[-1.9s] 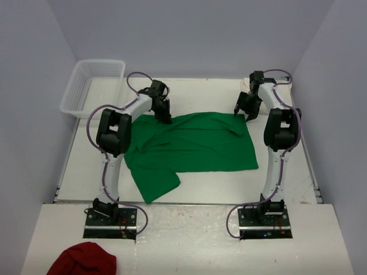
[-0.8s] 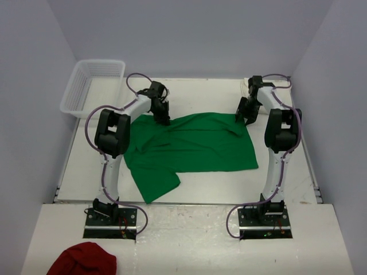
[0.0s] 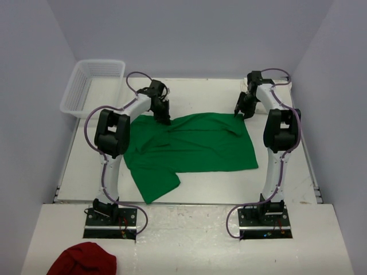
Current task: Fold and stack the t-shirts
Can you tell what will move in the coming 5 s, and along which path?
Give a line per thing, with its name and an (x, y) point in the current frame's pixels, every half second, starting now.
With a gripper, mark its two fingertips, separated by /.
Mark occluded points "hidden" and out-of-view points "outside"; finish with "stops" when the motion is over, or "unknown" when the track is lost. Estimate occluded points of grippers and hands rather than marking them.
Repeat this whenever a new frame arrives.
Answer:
robot's left gripper: (170, 124)/(170, 124) (171, 117)/(173, 117) (171, 106)/(174, 105) (172, 104)/(175, 104) (170, 111)/(173, 111) (167, 116)/(170, 116) (166, 117)/(169, 117) (166, 118)/(169, 117) (166, 117)/(169, 116) (167, 115)/(170, 114) (166, 113)/(169, 112)
robot's right gripper: (235, 117)/(242, 119) (234, 117)/(241, 120) (234, 120)/(241, 123) (232, 125)/(241, 130) (229, 108)/(240, 115) (218, 120)/(224, 131) (230, 125)/(235, 134) (237, 136)/(240, 145) (236, 131)/(237, 138) (235, 136)/(236, 140) (234, 135)/(235, 139)

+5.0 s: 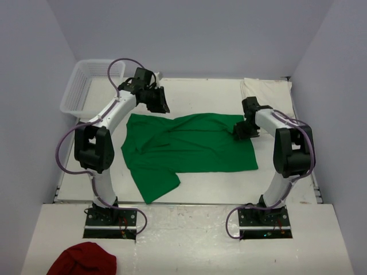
robot's left gripper: (166, 112)/(169, 112) (157, 119)/(161, 118) (139, 134)/(146, 132) (145, 151)/(145, 151) (158, 134)/(158, 134) (162, 133)/(162, 133) (159, 134)/(159, 134) (154, 137)/(154, 137) stops
robot's right gripper: (234, 135)/(235, 139) (233, 119)/(238, 126) (234, 122)/(245, 129) (247, 134)/(247, 134) (237, 131)/(237, 131) (237, 132)/(237, 132) (237, 130)/(237, 130) (236, 130)/(236, 130) (224, 122)/(224, 122) (225, 126)/(225, 126) (234, 128)/(234, 128)

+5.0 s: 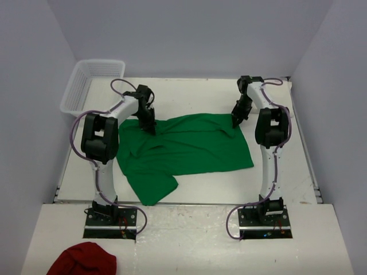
robot's left gripper: (155, 134)/(155, 134) (153, 133)/(157, 132) (151, 127)/(159, 126) (152, 127)/(160, 126) (153, 128)/(160, 126) (153, 127)/(161, 126) stops
robot's right gripper: (234, 128)/(234, 128) (234, 129)/(235, 130) (229, 124)/(236, 129) (220, 127)/(226, 139) (231, 123)/(235, 132) (231, 134)/(234, 140) (230, 134)/(233, 138) (230, 134)/(233, 138) (231, 130)/(235, 137) (233, 131)/(233, 131) (239, 129)/(239, 129)

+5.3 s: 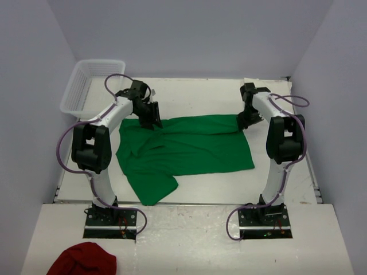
robot's left gripper: (155, 129)/(162, 127) (153, 128)/(160, 127) (150, 129)/(158, 127) (150, 129)/(157, 128) (150, 129)/(157, 127) (150, 129)/(158, 128) (151, 130)/(159, 128) (151, 130)/(158, 128) (149, 143)/(149, 143) stops
robot's right gripper: (241, 131)/(241, 131) (237, 129)/(244, 138) (235, 113)/(243, 122) (225, 119)/(230, 129) (232, 123)/(237, 133) (237, 129)/(240, 136) (237, 127)/(239, 131) (240, 129)/(240, 129) (243, 126)/(243, 126) (243, 114)/(243, 114) (233, 133)/(237, 136)

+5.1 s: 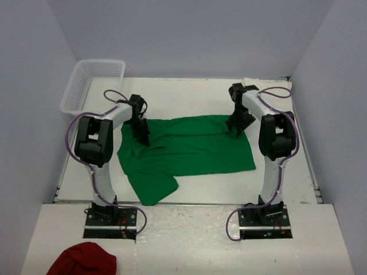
green t-shirt: (180, 154) (180, 154) (180, 154) (180, 154) (180, 154) (180, 154) (180, 154) (179, 154) (176, 156) (175, 161) (174, 163)
robot's left gripper: (149, 145)/(149, 145) (148, 145)/(148, 145) (147, 144)/(147, 144) (148, 142)/(148, 142) (145, 144)/(145, 144) (155, 142)/(155, 142) (169, 154)/(169, 154) (170, 155)/(170, 155) (163, 165)/(163, 165) (160, 169)/(160, 169) (156, 168)/(156, 168)
robot's right gripper: (231, 131)/(238, 137) (232, 104)/(245, 116) (233, 120)/(242, 126) (231, 129)/(240, 133) (222, 115)/(239, 122) (234, 125)/(234, 125) (225, 146)/(225, 146) (221, 152)/(221, 152) (215, 155)/(215, 155) (218, 167)/(218, 167) (212, 152)/(228, 155)

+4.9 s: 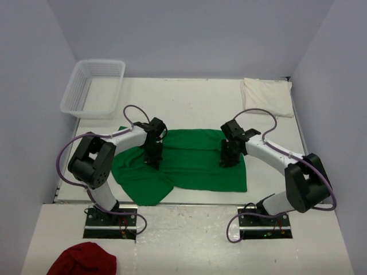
robot's left gripper: (158, 169)/(158, 169) (158, 162)/(158, 162) (170, 144)/(170, 144) (175, 141)/(175, 141) (174, 140)/(174, 140) (173, 141)/(173, 141) (173, 141)/(173, 141) (173, 141)/(173, 141) (173, 141)/(173, 141) (173, 141)/(173, 141) (167, 135)/(169, 135)
robot's right gripper: (219, 165)/(224, 166) (218, 143)/(227, 146) (220, 155)/(229, 159) (221, 153)/(229, 157) (224, 153)/(225, 154) (228, 154)/(228, 154) (236, 152)/(236, 152) (234, 150)/(240, 153) (231, 130)/(242, 135) (226, 132)/(226, 132) (225, 135)/(225, 135)

